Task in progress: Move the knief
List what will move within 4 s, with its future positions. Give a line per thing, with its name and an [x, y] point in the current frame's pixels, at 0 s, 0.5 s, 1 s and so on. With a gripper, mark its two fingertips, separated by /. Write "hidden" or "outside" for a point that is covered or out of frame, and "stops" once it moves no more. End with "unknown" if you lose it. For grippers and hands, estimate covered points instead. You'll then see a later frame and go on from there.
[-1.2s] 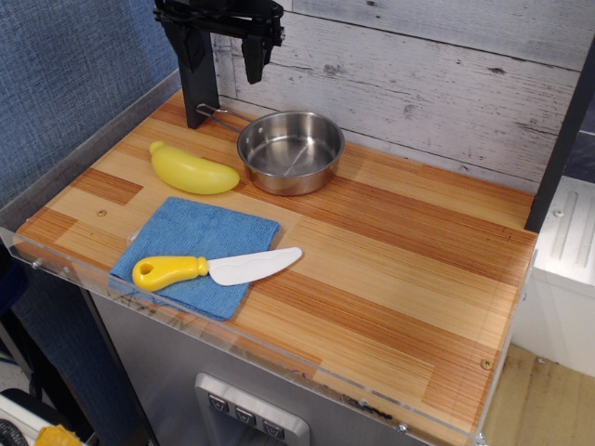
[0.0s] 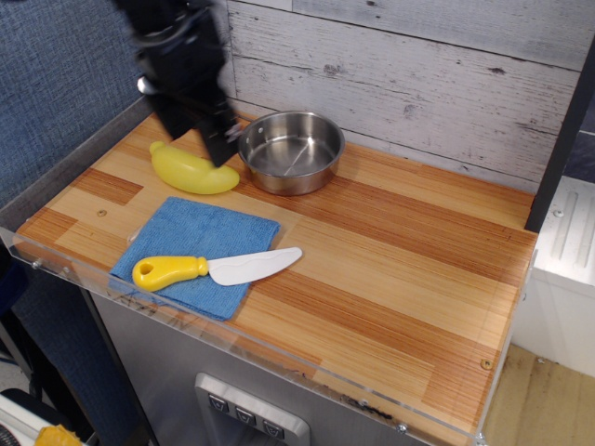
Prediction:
black robot gripper: [175, 138]/[219, 166] [173, 178]/[206, 212] [172, 217]/[193, 258] [172, 249]/[183, 294] [179, 249]/[188, 292] [186, 249]/[193, 290] [184, 252]/[190, 289] [180, 224]/[186, 255] [172, 186]/[178, 211]

